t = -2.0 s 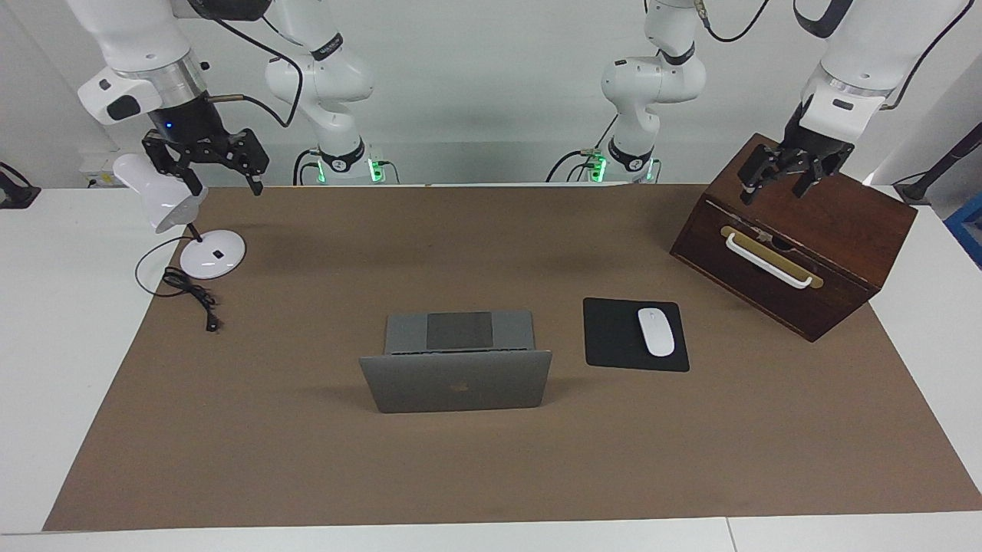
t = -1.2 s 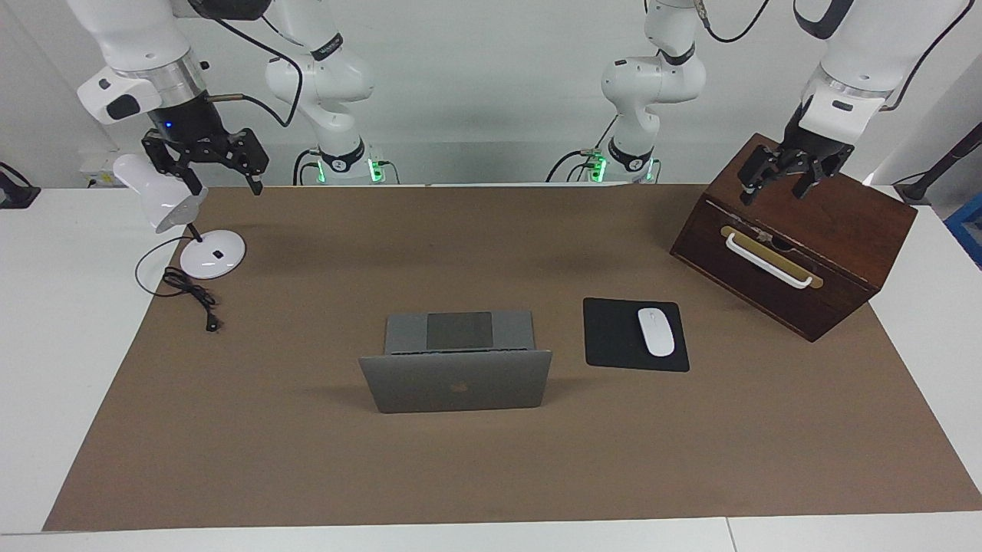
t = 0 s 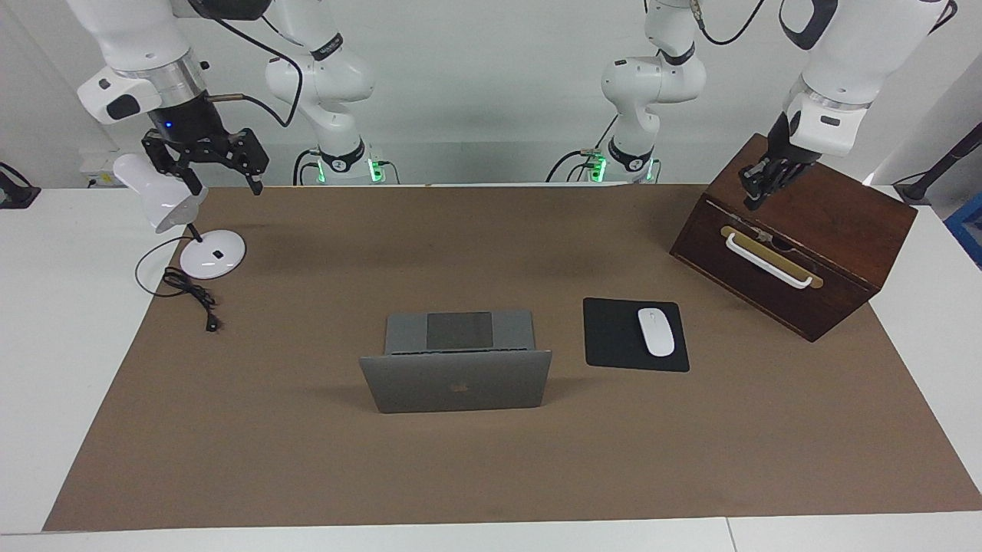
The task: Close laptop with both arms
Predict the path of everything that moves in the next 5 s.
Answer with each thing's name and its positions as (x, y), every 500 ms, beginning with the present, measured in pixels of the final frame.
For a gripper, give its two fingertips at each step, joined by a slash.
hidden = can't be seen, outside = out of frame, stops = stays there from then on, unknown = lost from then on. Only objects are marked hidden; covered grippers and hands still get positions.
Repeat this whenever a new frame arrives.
robot's left gripper: (751, 205)/(754, 204) (728, 207)/(728, 207) (700, 231)/(700, 231) (679, 239)/(679, 239) (653, 243)/(653, 243) (646, 245)/(646, 245) (620, 263)/(620, 262) (594, 283)/(594, 283) (580, 303)/(580, 302) (536, 318)/(535, 318) (526, 324)/(525, 324)
robot's right gripper: (200, 192)/(256, 192) (199, 192)/(256, 192) (199, 192)/(256, 192) (200, 192)/(257, 192) (209, 194)/(258, 194) (237, 198)/(241, 198) (252, 198)/(253, 198) (276, 205)/(277, 205) (303, 220)/(303, 220) (324, 233)/(325, 233) (336, 257)/(336, 257)

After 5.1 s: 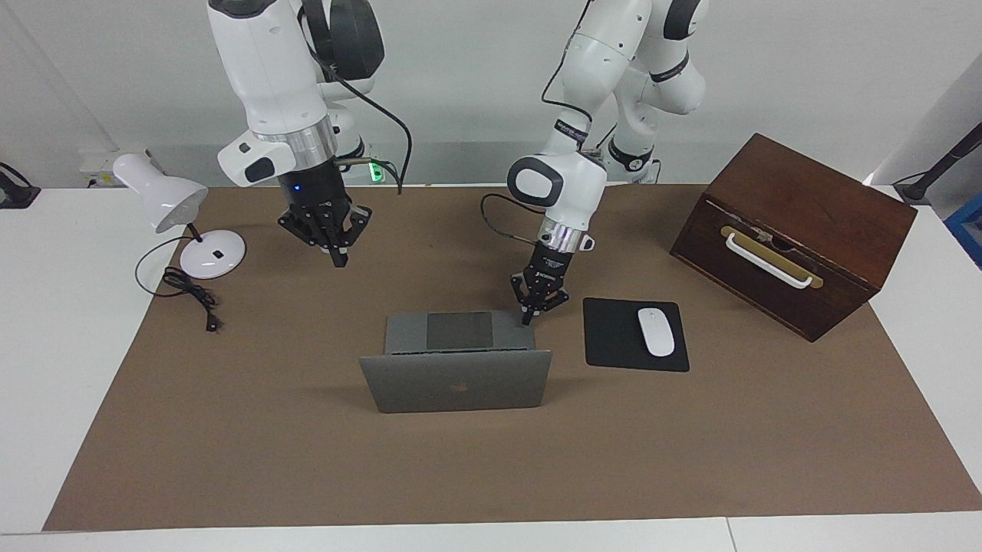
robot's right gripper: (340, 263)/(341, 263) (366, 287)/(367, 287) (388, 309)/(389, 309) (400, 323)/(400, 323) (418, 350)/(419, 350) (430, 372)/(431, 372) (442, 391)/(443, 391) (448, 404)/(448, 404) (462, 399)/(463, 399) stops

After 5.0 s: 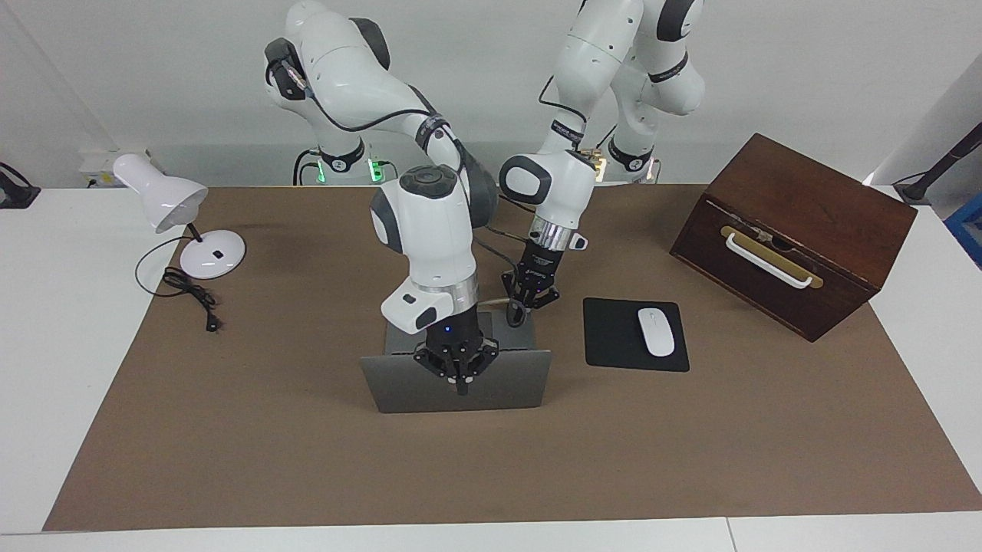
robot's right gripper: (462, 392)/(463, 392) (465, 380)/(466, 380) (466, 378)/(466, 378) (465, 369)/(465, 369) (463, 366)/(463, 366) (462, 362)/(463, 362) (461, 356)/(462, 356) (460, 370)/(460, 370) (459, 362)/(459, 362) (458, 355)/(459, 355) (458, 353)/(458, 353)

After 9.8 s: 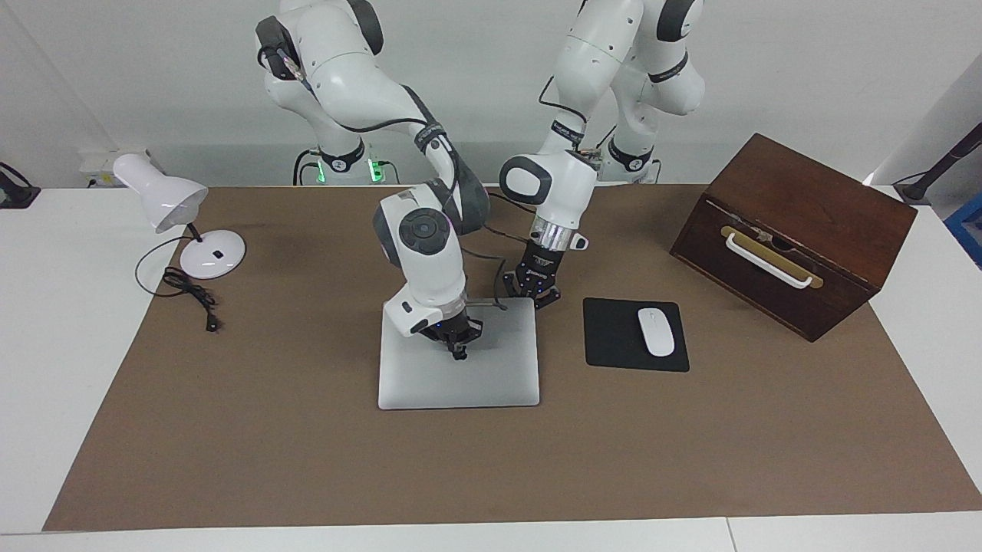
robot's left gripper: (518, 323)/(518, 323) (518, 323)/(518, 323) (518, 323)/(518, 323) (518, 323)/(518, 323) (518, 323)/(518, 323) (519, 323)/(519, 323) (523, 323)/(523, 323) (526, 313)/(526, 312) (529, 305)/(529, 305) (558, 311)/(557, 311) (590, 326)/(589, 325)
robot's right gripper: (452, 349)/(453, 349) (452, 349)/(453, 349) (452, 349)/(453, 349) (450, 349)/(450, 349) (448, 346)/(448, 346) (443, 344)/(444, 344) (433, 338)/(433, 338) (406, 326)/(407, 326) (362, 310)/(362, 310) (338, 298)/(338, 298) (321, 283)/(322, 283)

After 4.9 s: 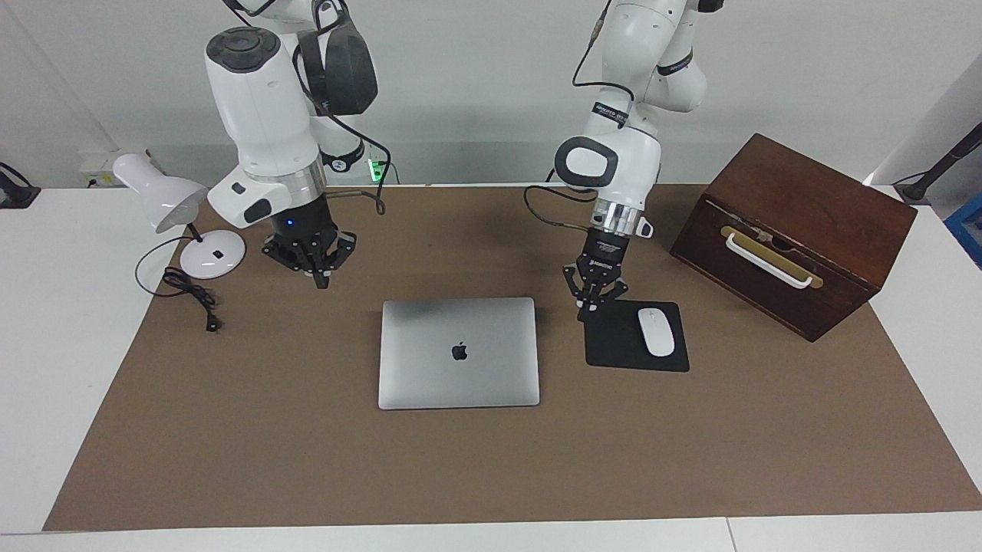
robot's left gripper: (584, 322)/(583, 322) (622, 340)/(621, 340) (654, 351)/(653, 351) (686, 358)/(686, 358) (723, 352)/(723, 352) (737, 333)/(737, 333) (755, 301)/(755, 301) (759, 250)/(760, 250) (770, 213)/(772, 210) (768, 211)/(780, 195) (772, 219)/(811, 203)
robot's right gripper: (323, 285)/(323, 285) (316, 277)/(317, 277) (297, 274)/(298, 274) (275, 264)/(300, 265) (254, 251)/(313, 253) (250, 244)/(309, 247) (248, 238)/(304, 239) (239, 229)/(295, 231) (230, 209)/(286, 213) (225, 193)/(279, 197) (216, 198)/(270, 203)

